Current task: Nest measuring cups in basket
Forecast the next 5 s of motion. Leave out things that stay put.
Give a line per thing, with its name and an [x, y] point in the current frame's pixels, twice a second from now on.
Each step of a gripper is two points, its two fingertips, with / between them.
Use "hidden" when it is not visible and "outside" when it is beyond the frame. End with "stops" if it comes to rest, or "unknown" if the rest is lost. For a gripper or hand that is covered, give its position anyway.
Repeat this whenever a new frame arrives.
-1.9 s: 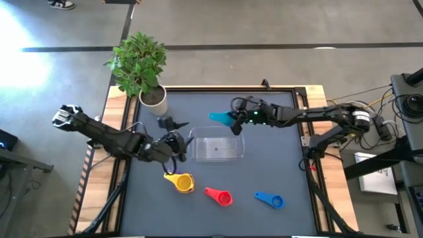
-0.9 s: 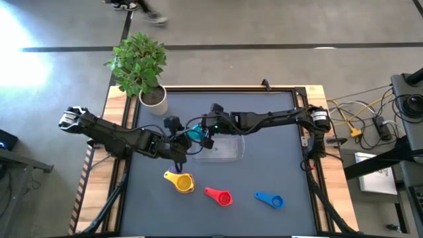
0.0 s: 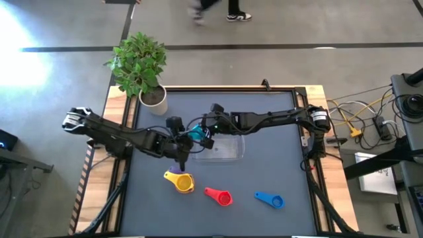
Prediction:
teal measuring cup: [194, 133] [195, 133] [195, 133] [194, 136] [184, 156] [180, 173] [179, 180] [178, 182] stops
robot's left gripper: [188, 129]/[190, 139] [190, 130]/[191, 139] [189, 131]/[190, 137] [188, 134]/[189, 139] [177, 149]/[177, 155] [175, 172]/[173, 178] [175, 175]/[173, 182] [174, 178]/[172, 185] [174, 177]/[171, 186] [181, 171]/[178, 181] [189, 174]/[185, 183]
robot's right gripper: [199, 125]/[199, 124] [199, 125]/[199, 125] [199, 125]/[199, 125] [202, 130]/[203, 127] [213, 130]/[215, 123] [227, 128]/[229, 121] [228, 127]/[229, 121] [228, 127]/[229, 121] [228, 127]/[229, 121] [231, 146]/[231, 139] [226, 172]/[225, 166]

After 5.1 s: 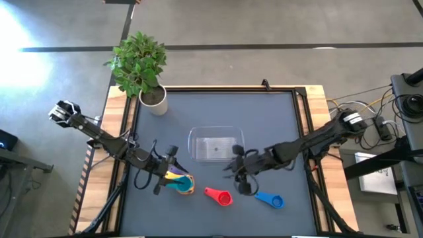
red measuring cup: [220, 196] [220, 196] [220, 196] [220, 196] [219, 196] [214, 193] [202, 185] [189, 178] [183, 176] [182, 178] [180, 180]
robot's left gripper: [189, 174]/[185, 183] [187, 170]/[185, 179] [187, 170]/[184, 178] [187, 170]/[184, 178] [187, 170]/[184, 178] [187, 170]/[184, 178] [186, 168]/[184, 177] [176, 159]/[174, 168] [168, 152]/[165, 161] stops
robot's right gripper: [223, 177]/[223, 171] [218, 188]/[217, 183] [220, 188]/[220, 183] [222, 190]/[222, 186] [222, 194]/[222, 190] [223, 194]/[223, 190] [213, 191]/[213, 191] [191, 175]/[191, 175] [184, 176]/[184, 176] [183, 178]/[183, 177] [186, 179]/[185, 174]

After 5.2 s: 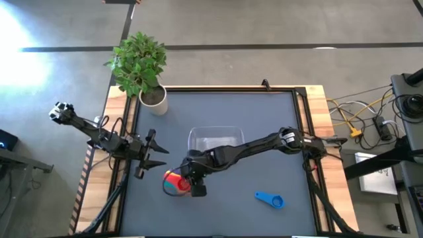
blue measuring cup: [271, 200] [271, 200] [271, 200] [271, 200] [271, 200] [271, 200] [271, 200] [271, 200] [262, 193] [247, 181] [210, 175]
robot's right gripper: [187, 181]/[186, 175] [190, 176]/[189, 171] [205, 167]/[205, 161] [231, 166]/[231, 161] [246, 169]/[247, 165] [250, 173]/[250, 169] [265, 189]/[264, 185] [277, 201]/[277, 196] [277, 200]/[278, 197] [261, 190]/[261, 190] [216, 169]/[216, 169]

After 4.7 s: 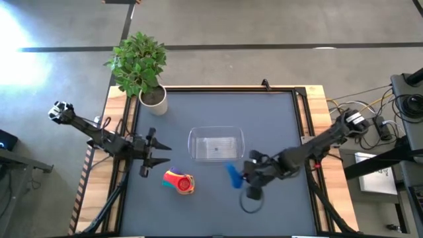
blue measuring cup: [235, 177] [194, 173] [180, 177] stops
robot's left gripper: [172, 150]/[170, 159] [167, 147]/[166, 156] [165, 146]/[163, 154] [166, 147]/[165, 156] [167, 148]/[165, 156] [166, 148]/[165, 156] [169, 161]/[167, 169] [178, 167]/[175, 175] [177, 166]/[175, 172] [177, 166]/[175, 172] [180, 165]/[176, 176]
robot's right gripper: [242, 179]/[242, 179] [201, 172]/[201, 172] [186, 176]/[186, 176] [187, 175]/[187, 175] [188, 178]/[188, 176] [194, 177]/[193, 172] [203, 183]/[201, 177] [212, 177]/[211, 171] [213, 164]/[212, 158] stops

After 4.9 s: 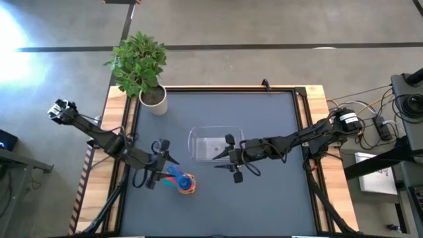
robot's left gripper: [179, 165]/[176, 175] [177, 166]/[173, 177] [176, 168]/[171, 177] [174, 171]/[171, 176] [174, 167]/[172, 172] [174, 173]/[172, 178] [173, 174]/[172, 180] [173, 176]/[171, 188] [175, 173]/[174, 191] [179, 177]/[179, 195] [177, 175]/[178, 193]

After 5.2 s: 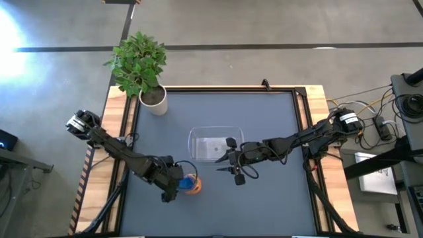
robot's left gripper: [176, 174]/[178, 191] [179, 169]/[179, 188] [184, 169]/[181, 187] [185, 172]/[180, 187] [184, 174]/[181, 183] [183, 176]/[181, 183] stops
robot's right gripper: [216, 169]/[215, 163] [216, 169]/[215, 163] [216, 169]/[215, 163] [216, 169]/[215, 163] [216, 169]/[215, 163] [216, 169]/[215, 163] [217, 169]/[216, 162] [224, 173]/[222, 167] stops

